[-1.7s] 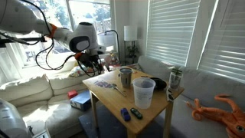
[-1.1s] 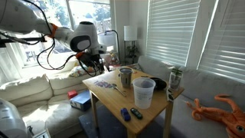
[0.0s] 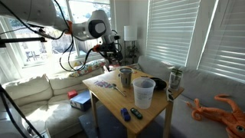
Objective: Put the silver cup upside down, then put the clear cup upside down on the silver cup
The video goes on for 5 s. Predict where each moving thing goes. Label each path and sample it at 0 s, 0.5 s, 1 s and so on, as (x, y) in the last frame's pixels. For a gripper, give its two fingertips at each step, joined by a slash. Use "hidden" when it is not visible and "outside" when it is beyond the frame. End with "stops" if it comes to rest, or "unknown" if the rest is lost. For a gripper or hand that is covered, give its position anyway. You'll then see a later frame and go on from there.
silver cup: (126, 77) (126, 77) (127, 76) (129, 75) (130, 74) (130, 74) (127, 74) (126, 75) (126, 76) (127, 76) (127, 74)
gripper: (120, 65)/(112, 64) (124, 69)/(115, 68) (124, 72)/(116, 72) (126, 72)/(122, 73) (126, 71)/(126, 72) (126, 72)/(125, 72) (125, 74)/(122, 77) (122, 76)/(115, 78) (117, 78)/(111, 78) (113, 75)/(109, 71) (122, 68)/(120, 63)

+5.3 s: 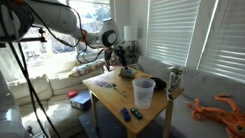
silver cup: (128, 73) (129, 72) (130, 71) (132, 69) (134, 69) stops
gripper: (127, 69)/(125, 63) (129, 72)/(129, 65) (131, 72)/(131, 65) (133, 73)/(134, 67) (135, 73)/(135, 70) (133, 74)/(133, 74) (132, 76)/(132, 74) (137, 75)/(136, 70) (139, 67)/(137, 61) (141, 68)/(138, 62) (142, 70)/(140, 63)

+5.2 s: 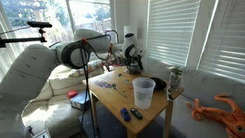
silver cup: (134, 68) (133, 68) (131, 66) (130, 62) (130, 60) (130, 65) (129, 72) (125, 73) (125, 73) (124, 73) (122, 74)
gripper: (142, 69)/(140, 63) (138, 71)/(137, 66) (136, 71)/(134, 66) (134, 66)/(132, 62) (136, 62)/(133, 59) (138, 67)/(135, 63) (134, 71)/(132, 68) (130, 71)/(128, 68) (130, 71)/(128, 68) (128, 70)/(126, 67) (126, 71)/(124, 67)

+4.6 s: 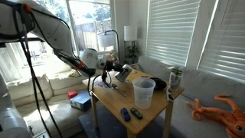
gripper: (128, 70)/(126, 67) (126, 71)/(124, 67) (124, 73)/(123, 69) (121, 75)/(120, 69) (120, 68)/(120, 62) (126, 63)/(124, 57) (126, 63)/(124, 57) (131, 68)/(126, 63) (139, 77)/(133, 71) (139, 85)/(134, 80) (141, 84)/(139, 83)

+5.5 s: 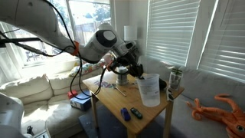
clear plastic cup: (149, 90) (149, 91) (146, 91) (146, 92) (146, 93) (147, 94) (146, 96) stops
gripper: (144, 81)/(143, 81) (143, 83)/(143, 83) (139, 85)/(136, 85) (136, 84)/(129, 82) (133, 85)/(127, 82) (133, 80)/(129, 75) (141, 78)/(140, 71) (148, 92)/(150, 83) (150, 97)/(151, 87) (152, 101)/(154, 91) (152, 103)/(155, 93)

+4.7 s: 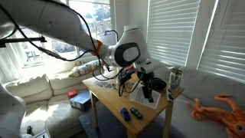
clear plastic cup: (145, 95) (145, 96) (146, 96) (144, 90) (139, 72) (134, 60) (130, 58) (129, 60) (127, 61) (126, 62) (126, 62)
gripper: (152, 102)/(154, 91) (152, 104)/(156, 93) (154, 103)/(156, 95) (152, 98)/(155, 91) (150, 69)/(150, 65) (141, 52)/(139, 52) (134, 52)/(133, 52) (133, 53)/(131, 52) (131, 56)/(129, 55) (131, 56)/(129, 56) (128, 57)/(126, 57)

